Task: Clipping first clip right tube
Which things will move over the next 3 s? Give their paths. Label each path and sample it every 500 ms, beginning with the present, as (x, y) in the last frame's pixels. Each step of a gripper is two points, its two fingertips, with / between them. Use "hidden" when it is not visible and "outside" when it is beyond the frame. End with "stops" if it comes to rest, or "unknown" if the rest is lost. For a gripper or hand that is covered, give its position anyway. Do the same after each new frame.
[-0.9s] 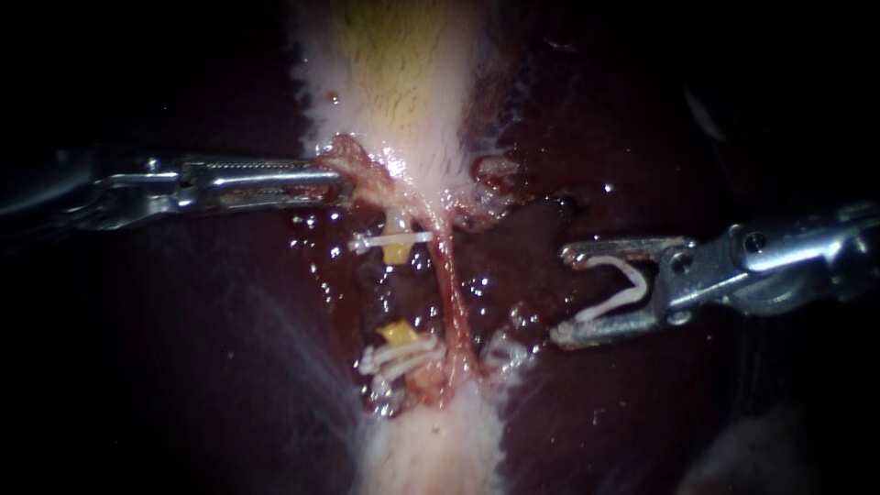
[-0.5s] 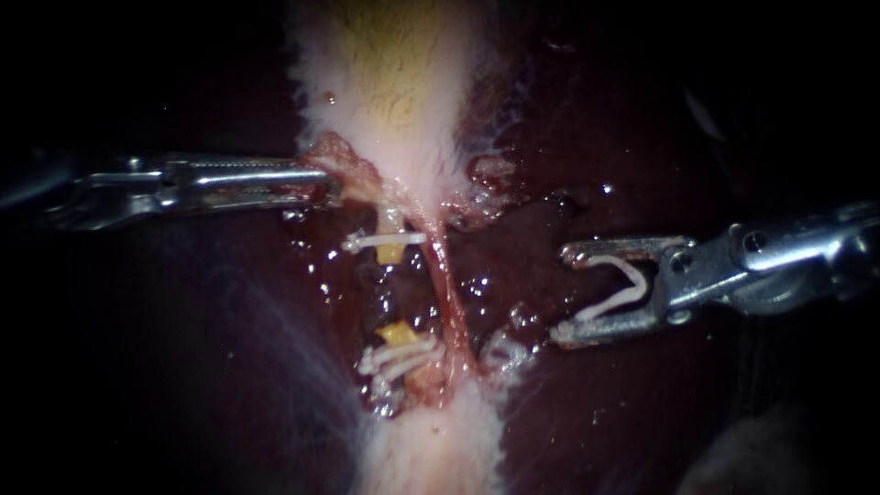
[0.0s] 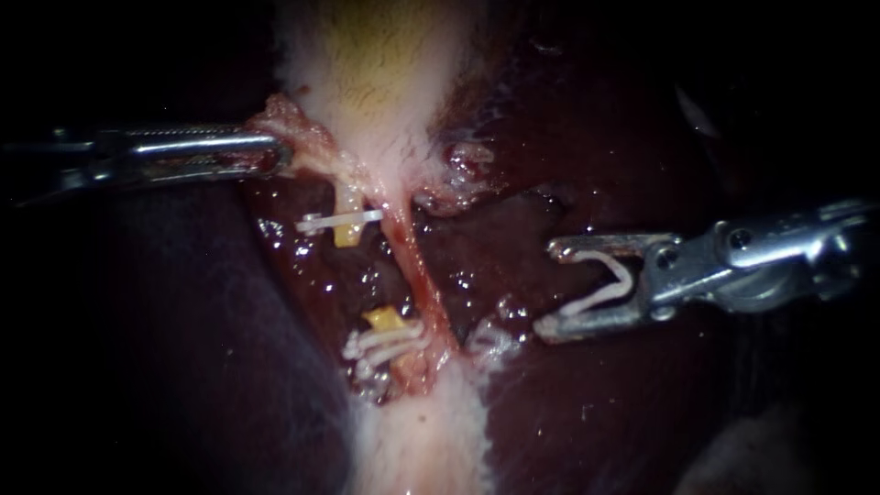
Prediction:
white surgical clip: (598, 282) (524, 315) (457, 327) (435, 345) (421, 359) (418, 367) (417, 371)
right gripper: (550, 249)/(536, 329) (483, 286)/(465, 356) (428, 300)/(407, 363) (398, 319)/(384, 382) (379, 337)/(368, 397) (373, 355)/(363, 406) (370, 366)/(360, 411)

